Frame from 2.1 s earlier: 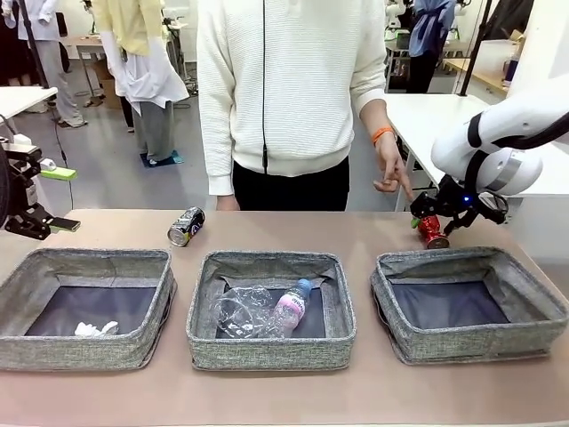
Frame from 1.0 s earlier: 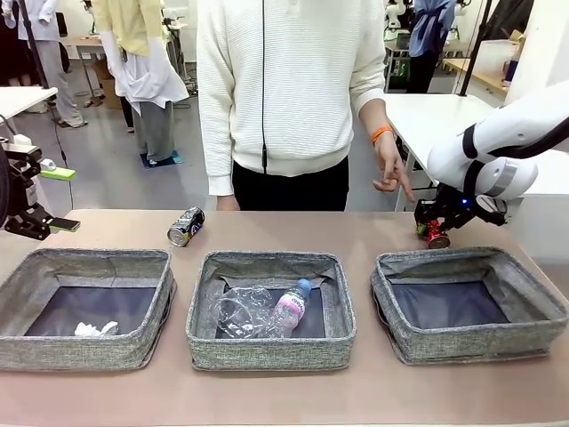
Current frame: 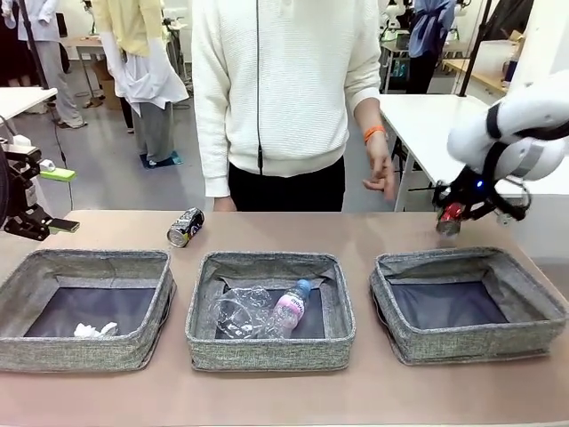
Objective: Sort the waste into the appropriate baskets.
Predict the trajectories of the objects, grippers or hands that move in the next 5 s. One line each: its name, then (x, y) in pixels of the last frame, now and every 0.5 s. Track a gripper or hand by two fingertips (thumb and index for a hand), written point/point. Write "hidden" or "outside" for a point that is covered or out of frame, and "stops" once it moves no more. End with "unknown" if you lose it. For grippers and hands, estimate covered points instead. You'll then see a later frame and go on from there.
crushed red can: (451, 218) (457, 202) (464, 186) (414, 147) (346, 98) (295, 65) (285, 68) stops
hand on the left: (234, 224)/(226, 239) (224, 225)/(216, 240) (214, 225)/(206, 240) (213, 225)/(206, 240) (217, 225)/(210, 241) (231, 226)/(223, 241) (244, 224)/(237, 240) (242, 223)/(235, 239) (231, 224)/(223, 239) stops
hand on the right: (364, 182)/(391, 199) (345, 197)/(363, 213) (326, 211)/(335, 227) (323, 215)/(330, 231) (327, 218)/(333, 233) (337, 222)/(342, 237) (350, 225)/(354, 240) (350, 225)/(353, 240) (344, 218)/(350, 234) (367, 205)/(379, 222) (390, 191)/(408, 210)
robot's right gripper: (453, 221)/(438, 214) (472, 193)/(455, 179) (463, 199)/(445, 185) (430, 177)/(410, 166) (340, 108)/(313, 96) (299, 82)/(270, 69) (296, 85)/(268, 73) stops

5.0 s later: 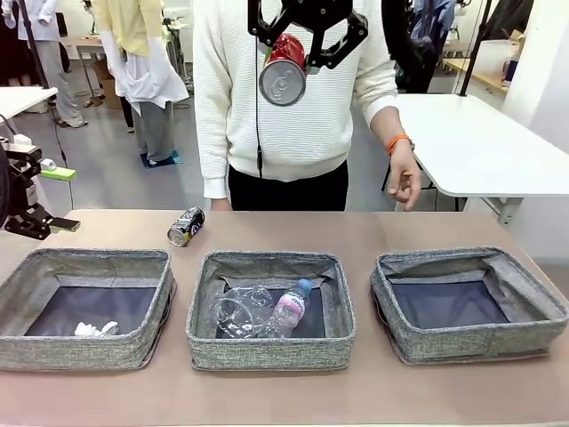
crushed red can: (284, 68) (288, 72) (309, 90) (491, 205) (488, 236) (486, 268) (454, 299) (432, 305) (427, 306) stops
hand on the left: (230, 224)/(222, 239) (229, 222)/(221, 237) (229, 221)/(220, 236) (233, 221)/(224, 236) (233, 221)/(224, 236) (232, 221)/(223, 236) (231, 222)/(222, 237) (225, 223)/(217, 238) (217, 224)/(209, 239) (210, 224)/(202, 239) (208, 224)/(200, 239)
hand on the right: (390, 191)/(408, 210) (397, 196)/(428, 217) (397, 194)/(429, 215) (401, 194)/(432, 214) (400, 194)/(432, 214) (399, 194)/(431, 214) (397, 194)/(430, 214) (344, 201)/(362, 213) (311, 209)/(319, 217) (312, 213)/(319, 226) (313, 216)/(320, 231)
robot's right gripper: (295, 85)/(266, 73) (295, 85)/(266, 73) (322, 108)/(295, 96) (488, 216)/(468, 201) (495, 248)/(478, 232) (493, 256)/(460, 227) (496, 255)/(460, 222) (463, 252)/(434, 216) (460, 227)/(474, 174) stops

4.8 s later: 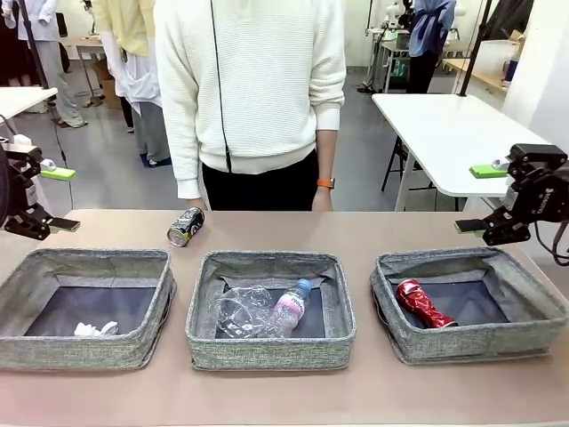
hand on the left: (206, 224)/(198, 239) (212, 224)/(204, 239) (225, 222)/(217, 238) (231, 179)/(221, 192) (223, 175)/(204, 191) (221, 174)/(200, 192) (222, 175)/(201, 193) (222, 177)/(204, 195) (223, 177)/(205, 195) (227, 176)/(210, 194) (227, 175)/(210, 193)
hand on the right: (312, 215)/(319, 230) (316, 218)/(322, 233) (327, 220)/(333, 235) (330, 222)/(335, 238) (331, 223)/(337, 238) (333, 223)/(338, 238) stops
robot's left gripper: (72, 181)/(77, 226) (72, 181)/(77, 226) (72, 181)/(77, 226) (72, 181)/(77, 226) (72, 181)/(77, 226) (86, 184)/(83, 223) (179, 189)/(152, 194) (166, 215)/(136, 206) (191, 217)/(161, 212) (197, 227)/(168, 224) (192, 229)/(182, 228)

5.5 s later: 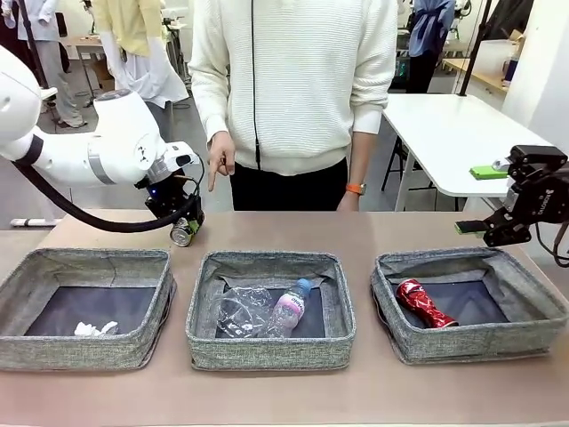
black and silver can: (186, 227) (183, 225) (164, 219) (119, 210) (137, 189) (156, 168) (204, 133) (231, 110) (259, 86) stops
hand on the left: (227, 173)/(210, 191) (225, 173)/(208, 190) (221, 184)/(207, 200) (215, 210)/(208, 225) (211, 214)/(203, 230) (206, 219)/(197, 234) (208, 219)/(199, 234) (218, 220)/(209, 236) (228, 222)/(219, 237) (230, 221)/(221, 236) (235, 220)/(226, 235)
hand on the right: (337, 220)/(342, 235) (336, 220)/(342, 235) (330, 219)/(336, 235) (316, 219)/(321, 234) (312, 217)/(318, 232) (309, 215)/(316, 230) (312, 217)/(319, 232) (321, 218)/(328, 233) (330, 220)/(336, 235) (332, 218)/(338, 234) (334, 217)/(340, 232)
robot's left gripper: (189, 229)/(186, 228) (194, 229)/(180, 228) (178, 214)/(163, 216) (132, 207)/(114, 216) (135, 213)/(117, 222) (171, 161)/(149, 168) (232, 126)/(204, 127) (265, 92)/(237, 95) (277, 83)/(250, 87) stops

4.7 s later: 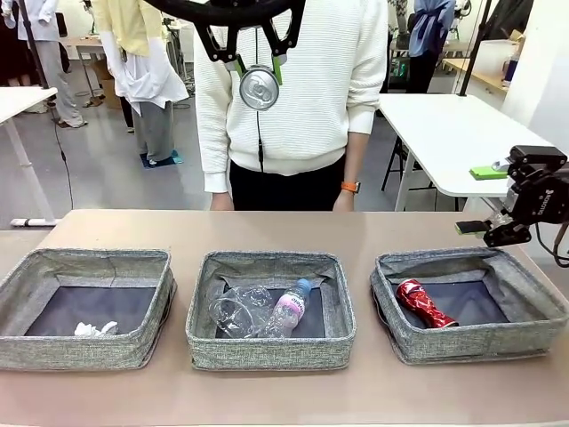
crushed red can: (427, 306) (427, 306) (427, 306) (427, 306) (427, 306) (427, 306) (427, 306) (427, 306) (432, 302) (440, 294) (449, 287)
black and silver can: (260, 86) (260, 86) (260, 86) (260, 86) (278, 108) (333, 175) (410, 222) (457, 237) (463, 258) (460, 286) (457, 315)
hand on the left: (231, 221)/(222, 236) (235, 219)/(226, 234) (232, 218)/(223, 233) (231, 218)/(222, 233) (230, 218)/(221, 233) (231, 218)/(222, 234) (231, 218)/(222, 234) (232, 219)/(223, 234) (229, 220)/(220, 235) (221, 221)/(213, 236) (214, 222)/(206, 237)
hand on the right: (333, 218)/(339, 233) (334, 210)/(341, 224) (346, 191)/(359, 203) (391, 205)/(425, 231) (389, 207)/(424, 232) (389, 204)/(425, 230) (390, 202)/(425, 227) (391, 200)/(426, 223) (376, 203)/(405, 223) (349, 208)/(368, 226) (322, 213)/(331, 229)
robot's left gripper: (278, 83)/(251, 87) (278, 83)/(251, 87) (278, 83)/(251, 87) (279, 83)/(251, 87) (281, 84)/(254, 88) (354, 180)/(325, 183) (432, 214)/(406, 217) (491, 241)/(462, 242) (490, 226)/(452, 227) (499, 213)/(439, 216) (396, 188)/(343, 198)
robot's right gripper: (458, 227)/(471, 176) (458, 227)/(471, 176) (458, 227)/(471, 176) (458, 227)/(471, 176) (458, 227)/(471, 176) (513, 217)/(530, 166) outside outside outside outside outside

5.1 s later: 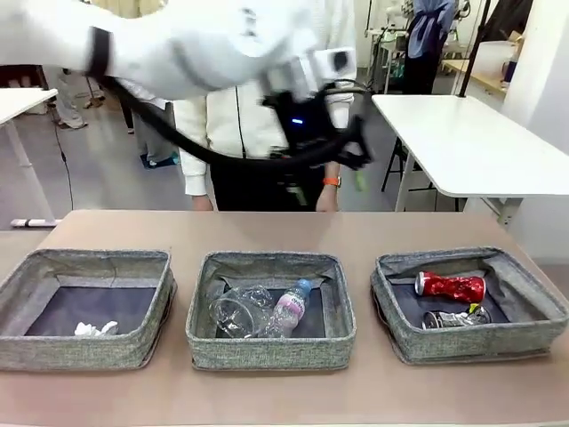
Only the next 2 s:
hand on the left: (212, 222)/(204, 238) (210, 224)/(202, 239) (208, 226)/(200, 241) (214, 227)/(206, 242) (225, 228)/(217, 243)
hand on the right: (317, 214)/(324, 230) (317, 217)/(324, 232) (317, 219)/(324, 234) (324, 222)/(329, 237) (334, 226)/(339, 241)
robot's left gripper: (359, 186)/(308, 199) (192, 176)/(156, 209) (52, 174)/(45, 223) (28, 175)/(36, 226) (35, 175)/(41, 225)
robot's right gripper: outside (487, 212)/(500, 163) (475, 207)/(489, 157) (507, 206)/(522, 157) (496, 208)/(510, 158)

